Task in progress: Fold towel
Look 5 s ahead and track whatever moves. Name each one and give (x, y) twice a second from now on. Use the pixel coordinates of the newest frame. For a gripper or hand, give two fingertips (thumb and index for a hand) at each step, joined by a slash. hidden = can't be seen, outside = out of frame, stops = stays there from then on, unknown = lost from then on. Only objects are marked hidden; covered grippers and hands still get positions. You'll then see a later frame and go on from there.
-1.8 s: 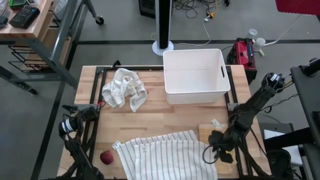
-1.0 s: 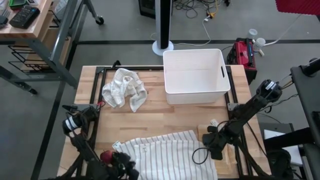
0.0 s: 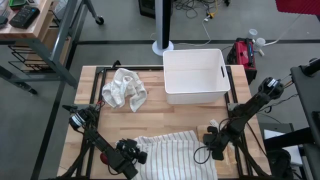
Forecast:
robot's left gripper: (138, 148)/(139, 148) (138, 149)/(138, 149) (132, 141)/(132, 141) (137, 150)/(137, 151) (136, 144)/(138, 145) (136, 143)/(140, 145) (138, 143)/(141, 144) (141, 145)/(141, 145) (138, 146)/(139, 147) (139, 142)/(141, 144) (135, 141)/(138, 142)
robot's right gripper: (208, 150)/(207, 148) (209, 148)/(209, 148) (210, 141)/(210, 141) (210, 144)/(210, 144) (211, 146)/(211, 146) stops

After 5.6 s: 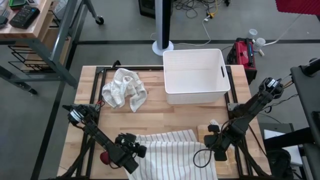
robot's left gripper: (135, 141)/(138, 142) (139, 141)/(140, 142) (140, 142)/(140, 142) (140, 144)/(140, 144) (136, 140)/(138, 141) (136, 139)/(139, 140) (138, 141)/(141, 142) (140, 140)/(140, 140) (142, 143)/(142, 143) (125, 147)/(125, 147) (119, 150)/(119, 150)
robot's right gripper: (210, 148)/(210, 148) (210, 148)/(210, 148) (210, 148)/(210, 148) (210, 148)/(210, 148) (209, 147)/(209, 147) (209, 147)/(209, 147) (209, 147)/(209, 147) (209, 147)/(209, 147) (207, 146)/(207, 146) (203, 133)/(203, 133) (199, 125)/(199, 125)

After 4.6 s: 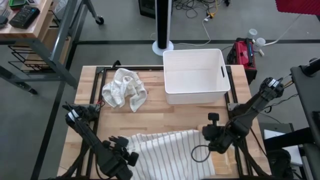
robot's left gripper: (122, 148)/(122, 148) (115, 151)/(115, 151) (129, 146)/(129, 146) (129, 147)/(131, 147) (126, 146)/(132, 147) (131, 147)/(135, 148) (125, 145)/(130, 146) (129, 148)/(134, 148) (131, 149)/(134, 149) stops
robot's right gripper: (202, 130)/(202, 130) (197, 125)/(197, 125) (195, 123)/(195, 123) (195, 123)/(195, 123) (195, 124)/(195, 124) (194, 125)/(194, 125) stops

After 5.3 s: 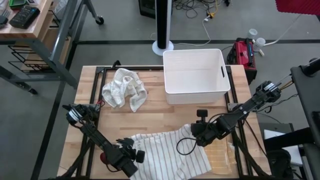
white striped towel: (164, 156) (164, 155) (163, 153) (162, 151) (162, 149) (162, 148) (162, 148) (161, 147) (157, 144) stops
robot's left gripper: (133, 151)/(134, 151) (132, 151)/(132, 151) (120, 148)/(120, 148) (117, 142)/(117, 142) (117, 143)/(119, 144) (136, 157)/(138, 158) (136, 155)/(137, 155) (133, 150)/(134, 151) (122, 137)/(124, 138) (132, 152)/(133, 153) (134, 147)/(135, 148)
robot's right gripper: (192, 126)/(192, 126) (194, 126)/(194, 126) (193, 121)/(193, 121) (190, 114)/(190, 114) (190, 116)/(190, 113) (193, 136)/(193, 133) (191, 138)/(191, 138) (188, 141)/(188, 141) (181, 142)/(181, 142) (182, 141)/(182, 141) (188, 137)/(188, 137)

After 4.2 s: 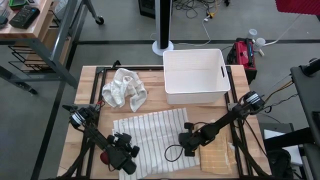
robot's left gripper: (125, 141)/(126, 141) (131, 152)/(132, 152) (135, 149)/(136, 150) (144, 175)/(145, 176) (143, 174)/(143, 176) (137, 169)/(137, 170) (126, 162)/(127, 163) (132, 172)/(133, 173) (134, 173)/(136, 178) (130, 168)/(131, 174) (127, 171)/(127, 171)
robot's right gripper: (183, 140)/(183, 140) (184, 140)/(184, 140) (189, 140)/(189, 140) (197, 156)/(197, 156) (198, 165)/(195, 160) (197, 165)/(192, 158) (195, 158)/(195, 158) stops

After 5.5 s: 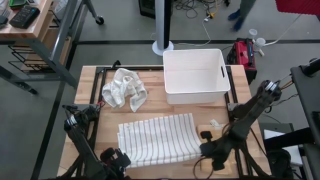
white striped towel: (159, 141) (167, 160) (167, 175) (164, 167) (163, 158) (160, 149) (156, 139) (154, 135) (153, 134) (153, 133) (158, 133)
human hand: outside outside (192, 10)/(195, 14) (140, 30)/(145, 35) (105, 9)/(109, 12) outside outside outside outside outside outside
robot's left gripper: (122, 164)/(122, 164) (122, 179)/(122, 179) (118, 169)/(118, 169) (120, 166)/(120, 166) (126, 150)/(126, 150) (125, 126)/(125, 126) (120, 116)/(121, 116) (123, 118)/(125, 119) (137, 128)/(139, 130) (136, 132)/(138, 134) (139, 135)/(141, 137)
robot's right gripper: (203, 156)/(203, 156) (221, 170)/(221, 170) (215, 161)/(215, 161) (211, 148)/(211, 148) (203, 136)/(203, 136) (192, 119)/(192, 119) (190, 110)/(190, 104) (187, 123)/(186, 116) (188, 130)/(187, 126) (191, 133)/(191, 131) (200, 135)/(199, 133)

